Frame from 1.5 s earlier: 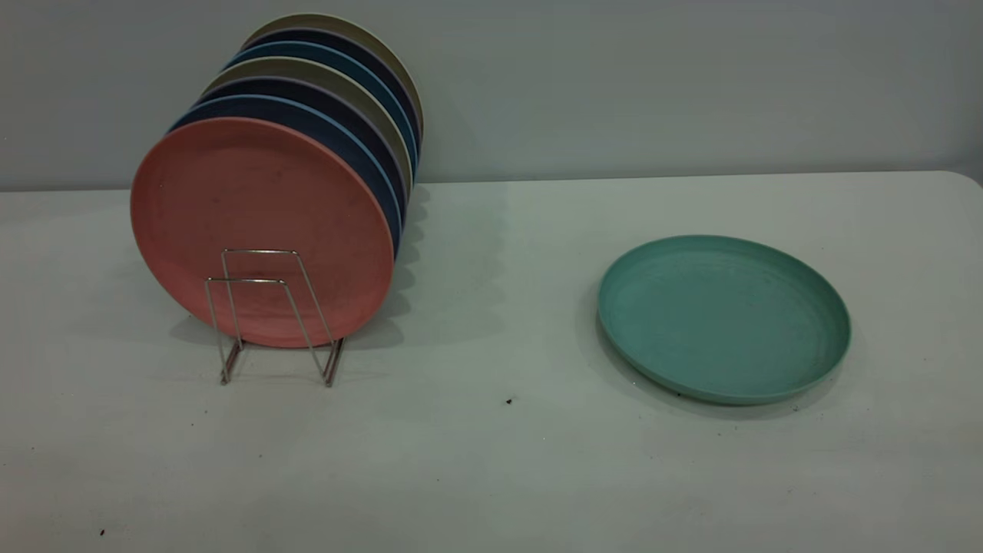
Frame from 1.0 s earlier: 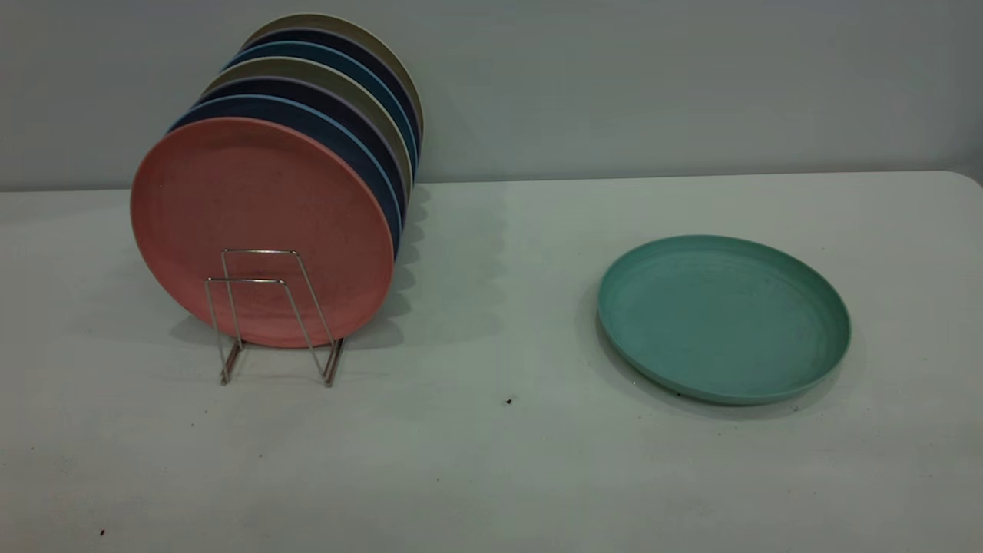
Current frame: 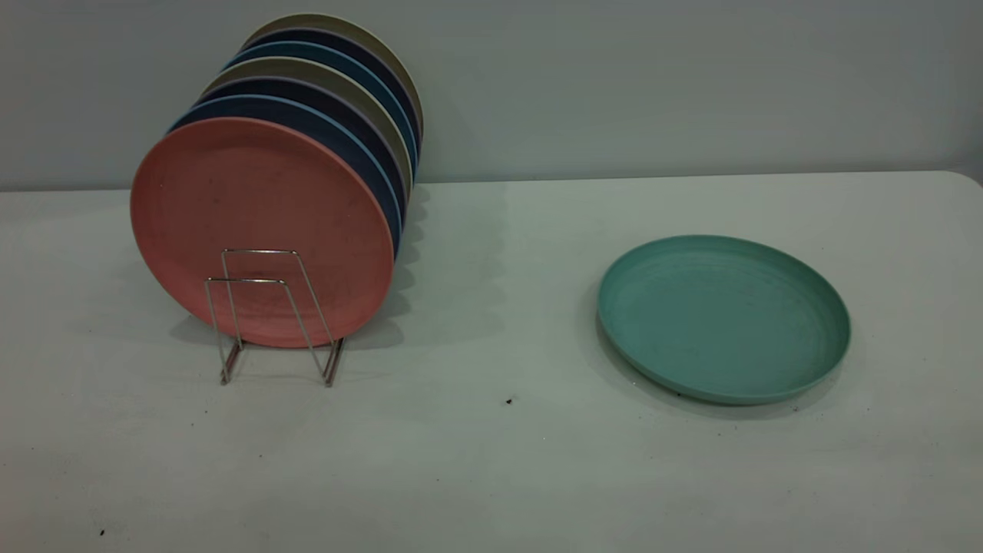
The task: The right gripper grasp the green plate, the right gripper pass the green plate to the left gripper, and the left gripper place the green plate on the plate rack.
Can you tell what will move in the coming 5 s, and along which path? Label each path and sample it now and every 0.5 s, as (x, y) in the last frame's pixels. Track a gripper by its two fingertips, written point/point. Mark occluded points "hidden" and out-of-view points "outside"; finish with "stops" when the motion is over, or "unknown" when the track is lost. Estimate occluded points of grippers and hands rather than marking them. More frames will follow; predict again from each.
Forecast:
green plate: (723, 318) (723, 318) (723, 318) (723, 318) (723, 318) (721, 318) (707, 320) (694, 322) (665, 301) (633, 274) (619, 264)
robot's left gripper: outside outside outside outside/(31, 62) (294, 162)/(351, 159) (386, 228)/(442, 227) (388, 225)/(444, 223) (401, 229)/(459, 222) (454, 250)/(512, 235) (483, 277)/(541, 261) (522, 271)/(538, 266)
robot's right gripper: outside outside outside (957, 142)/outside (848, 238)/(902, 251) (834, 300)/(876, 321) (812, 326)/(845, 349) (797, 343)/(799, 344) (773, 308)/(774, 309) (733, 265)/(734, 266) (715, 265)/(716, 266)

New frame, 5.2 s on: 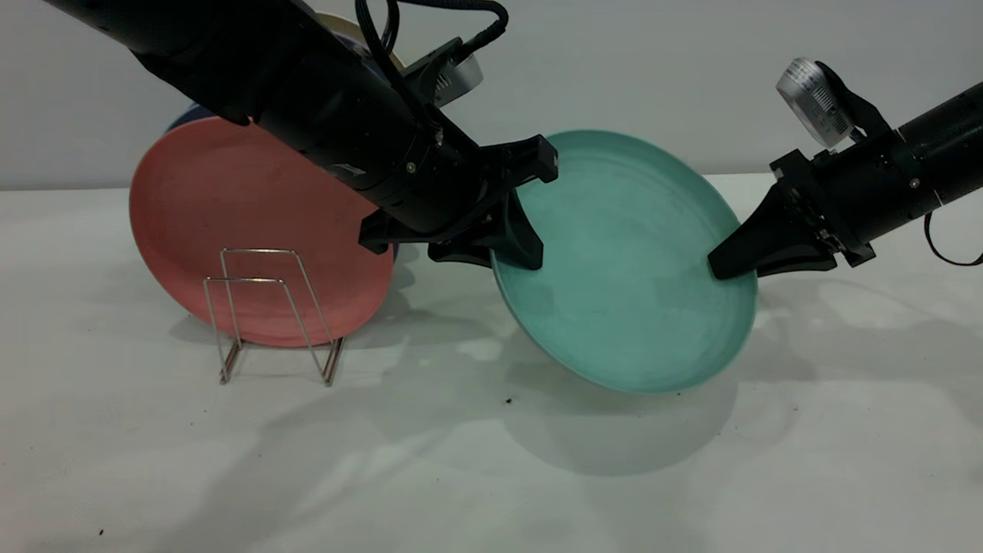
green plate: (624, 261) (572, 187) (390, 69) (205, 94) (177, 124) (185, 142) (194, 160) (207, 195) (220, 230) (233, 264) (233, 266)
robot's left gripper: (527, 265)/(537, 262) (494, 209)/(504, 206) (302, 3)/(308, 4) outside/(135, 8) outside/(118, 2) (139, 31)/(136, 41) (166, 69)/(163, 79) (177, 100)/(175, 109) (186, 126)/(180, 147) (183, 121)/(176, 151) outside/(81, 21)
robot's right gripper: (715, 266)/(718, 268) (759, 107)/(784, 146) outside outside outside outside outside outside outside outside outside

